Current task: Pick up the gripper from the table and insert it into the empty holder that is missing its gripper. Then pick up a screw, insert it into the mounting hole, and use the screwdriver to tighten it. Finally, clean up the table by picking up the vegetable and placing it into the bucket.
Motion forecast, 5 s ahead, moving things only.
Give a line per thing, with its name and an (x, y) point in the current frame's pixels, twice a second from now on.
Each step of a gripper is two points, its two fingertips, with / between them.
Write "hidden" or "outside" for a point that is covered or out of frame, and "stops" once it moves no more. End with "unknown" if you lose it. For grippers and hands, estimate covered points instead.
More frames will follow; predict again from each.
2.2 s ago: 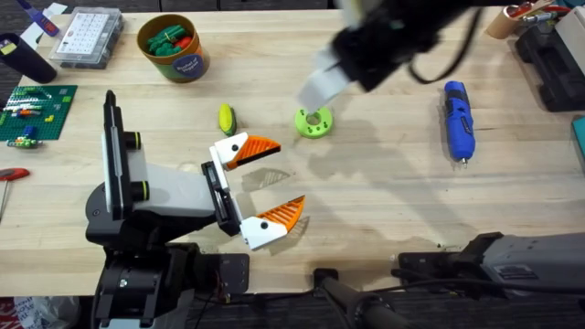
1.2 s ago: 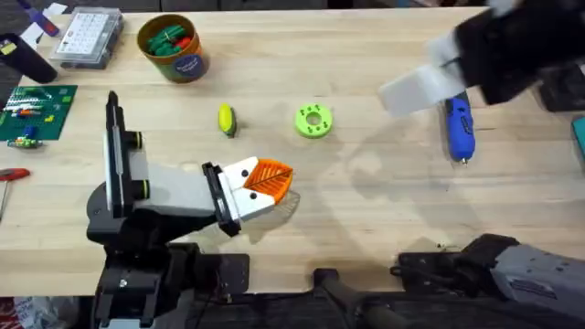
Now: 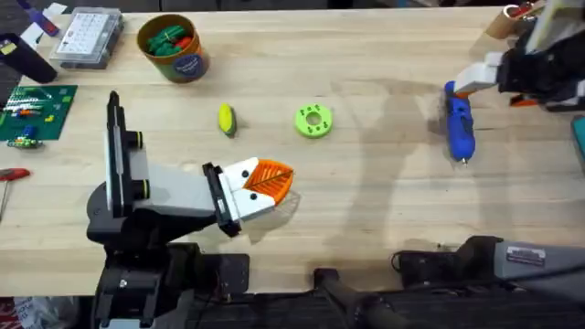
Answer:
blue electric screwdriver: (460, 122) (460, 122) (460, 122) (459, 122) (456, 123) (471, 68) hidden hidden hidden hidden (250, 2)
right gripper: (455, 97)/(511, 104) (431, 113)/(476, 119) (431, 113)/(473, 117) (433, 113)/(470, 115) (440, 114)/(468, 116) (458, 48)/(488, 49) outside outside outside outside outside

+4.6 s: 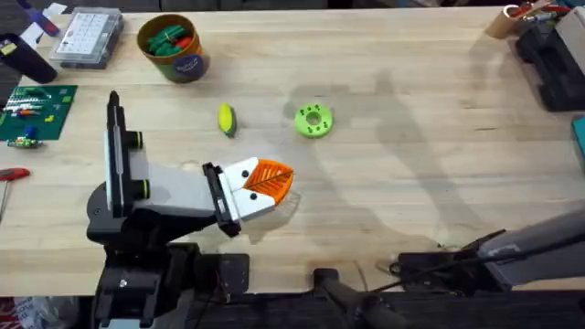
blue electric screwdriver: hidden (250, 2) (242, 15) (235, 29) (228, 42) (223, 57) (207, 63) (204, 69) (208, 81) (208, 85) (207, 86)
right gripper: outside outside outside outside (203, 21)/(208, 7) (206, 61)/(207, 24) (193, 78)/(193, 33) (193, 87)/(192, 42) (199, 103)/(197, 57) (199, 109)/(197, 62) (197, 111)/(196, 64)

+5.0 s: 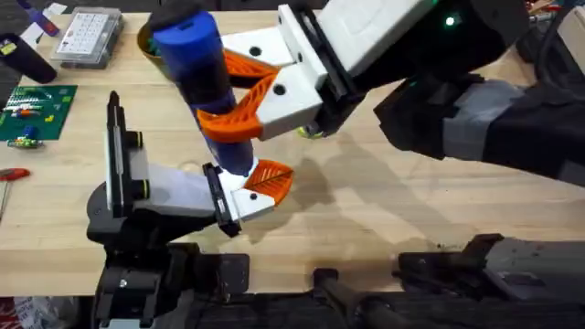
blue electric screwdriver: (207, 86) (207, 84) (207, 85) (208, 90) (208, 84) (210, 90) (209, 92) (207, 94) (208, 96) (206, 94) (198, 97)
right gripper: (197, 111)/(196, 64) (198, 109)/(197, 62) (199, 108)/(197, 62) (198, 108)/(197, 64) (199, 108)/(197, 62) (200, 111)/(198, 66) (199, 113)/(197, 68) (198, 114)/(196, 69) (200, 117)/(197, 72) (197, 112)/(194, 69) (189, 117)/(186, 71)

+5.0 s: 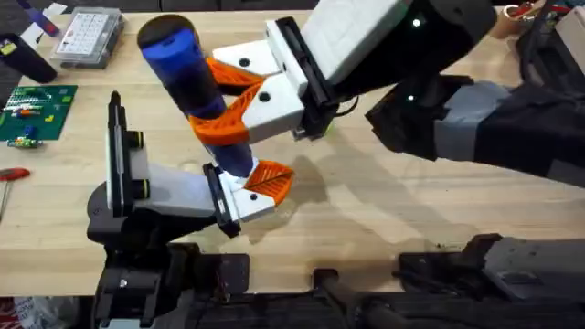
blue electric screwdriver: (198, 97) (205, 94) (233, 74) (287, 51) (366, 48) (398, 72) (396, 79) (394, 87) (392, 91) stops
left gripper: (294, 170)/(295, 173) (293, 170)/(294, 173) (293, 170)/(294, 173) (293, 170)/(294, 173) (292, 166)/(292, 169) (278, 154)/(285, 158) (250, 136)/(273, 144) (222, 118)/(261, 131) (202, 106)/(251, 119) (192, 101)/(244, 111) (183, 96)/(237, 103)
right gripper: (189, 117)/(186, 71) (199, 122)/(197, 75) (207, 60)/(214, 29) (250, 22)/(265, 4) (336, 45)/(350, 25) (375, 79)/(383, 51) (373, 76)/(380, 56) (371, 72)/(377, 61) (374, 66)/(380, 60) (385, 55)/(392, 49) (397, 45)/(404, 38)

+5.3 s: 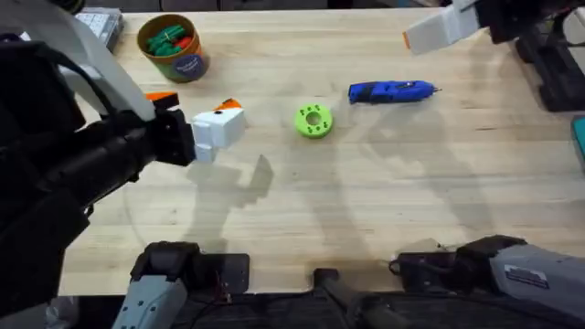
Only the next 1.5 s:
right gripper: (404, 38)/(411, 31) (413, 53)/(438, 43) (422, 67)/(466, 54) (431, 81)/(493, 66)

